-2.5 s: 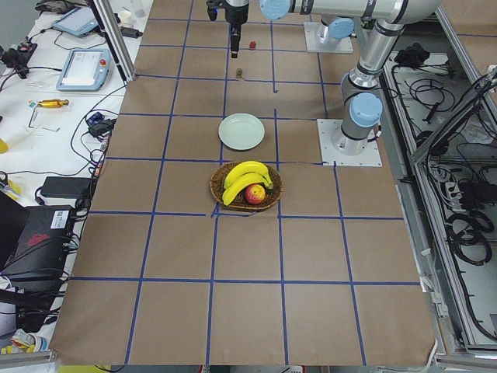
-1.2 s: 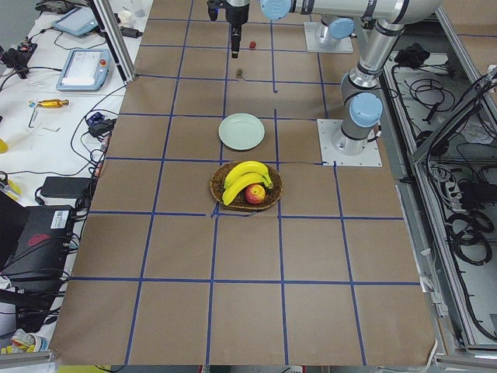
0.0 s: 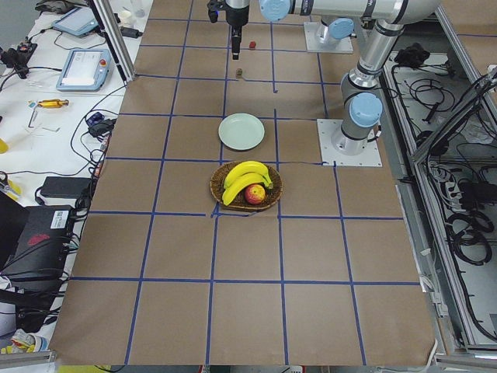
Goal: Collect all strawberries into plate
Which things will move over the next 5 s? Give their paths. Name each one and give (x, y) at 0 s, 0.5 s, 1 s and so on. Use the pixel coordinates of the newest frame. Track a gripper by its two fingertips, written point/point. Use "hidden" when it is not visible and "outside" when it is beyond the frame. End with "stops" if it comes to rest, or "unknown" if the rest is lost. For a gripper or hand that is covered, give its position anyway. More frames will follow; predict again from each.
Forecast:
red strawberry: hidden hidden hidden hidden hidden (225, 41) (236, 59) (251, 77) (267, 87) stops
robot's right gripper: (232, 0)/outside (237, 23)/(238, 11) (240, 36)/(242, 27) (235, 42)/(236, 33) (234, 43)/(235, 37) (227, 40)/(227, 37) (233, 62)/(235, 59) (251, 84)/(253, 81) (250, 87)/(254, 77) (239, 59)/(242, 48) (246, 44)/(246, 34)

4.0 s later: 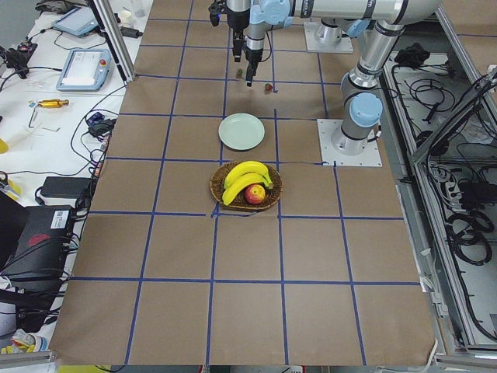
red strawberry: hidden hidden hidden (252, 45) hidden hidden hidden hidden hidden (249, 99) (249, 99)
robot's right gripper: (249, 87)/(254, 77) (239, 58)/(242, 47) (246, 45)/(246, 34) (254, 47)/(254, 38) (250, 48)/(250, 44) (237, 52)/(239, 50) (244, 79)/(246, 76) (249, 93)/(251, 90) (243, 84)/(249, 75) (239, 70)/(244, 59) (238, 73)/(242, 62)

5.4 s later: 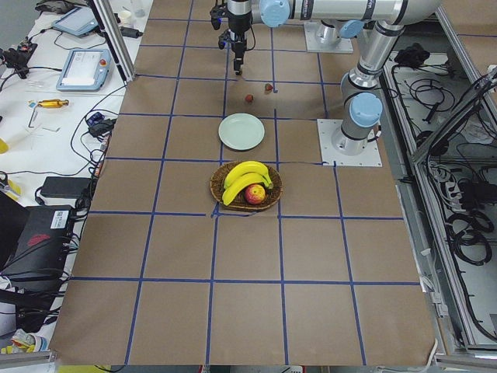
strawberry with green top: (239, 72) (240, 76) (240, 81) (243, 85) (246, 89) stops
robot's left gripper: (240, 65)/(240, 50) (240, 65)/(240, 50) (240, 65)/(240, 50) (240, 65)/(240, 50) (239, 65)/(240, 49) (239, 64)/(240, 49) (239, 65)/(240, 49) (239, 65)/(240, 50) (240, 65)/(240, 50) (240, 71)/(240, 56) (246, 86)/(245, 72)
robot's right gripper: (238, 75)/(242, 65) (239, 75)/(241, 71) (238, 81)/(240, 78) (244, 90)/(247, 87) (243, 69)/(247, 58) (237, 22)/(239, 11) outside outside stops

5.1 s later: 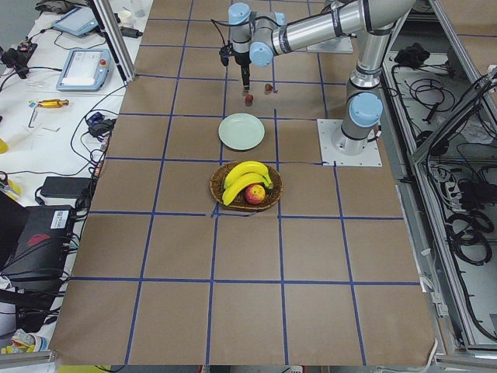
red strawberry: (249, 99) (249, 99) (249, 99) (245, 97) (244, 104) (253, 126) (253, 140) (247, 144) stops
strawberry with green top: (246, 89) hidden hidden hidden (246, 89) hidden hidden (246, 89) (246, 89) (246, 96) (245, 107)
robot's left gripper: (248, 90)/(246, 76) (253, 101)/(253, 88) (253, 105)/(252, 94) (249, 103)/(249, 98) (244, 106)/(244, 101) (254, 125)/(253, 120) (248, 115)/(246, 103) (246, 94)/(241, 83) (248, 94)/(244, 86) (244, 92)/(242, 87) (241, 114)/(240, 109)

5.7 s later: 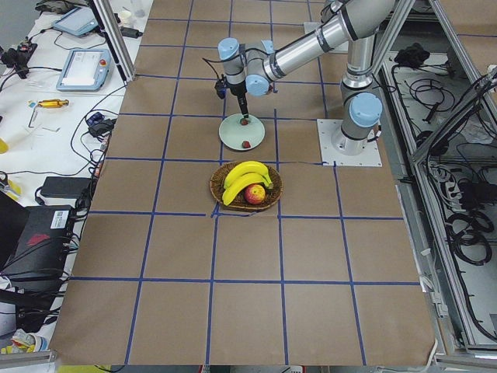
red strawberry: (268, 87) (268, 87) (268, 87) (265, 88) (261, 90) (250, 105) (243, 118) (246, 121) (249, 123) stops
robot's left gripper: (247, 117)/(245, 105) (259, 91)/(255, 80) (267, 91)/(265, 81) (269, 92)/(267, 87) (265, 91)/(264, 86) (250, 106)/(250, 101) (243, 128)/(243, 122) (232, 112)/(232, 97) (233, 67)/(236, 51) (242, 65)/(244, 50) (231, 60)/(233, 46)

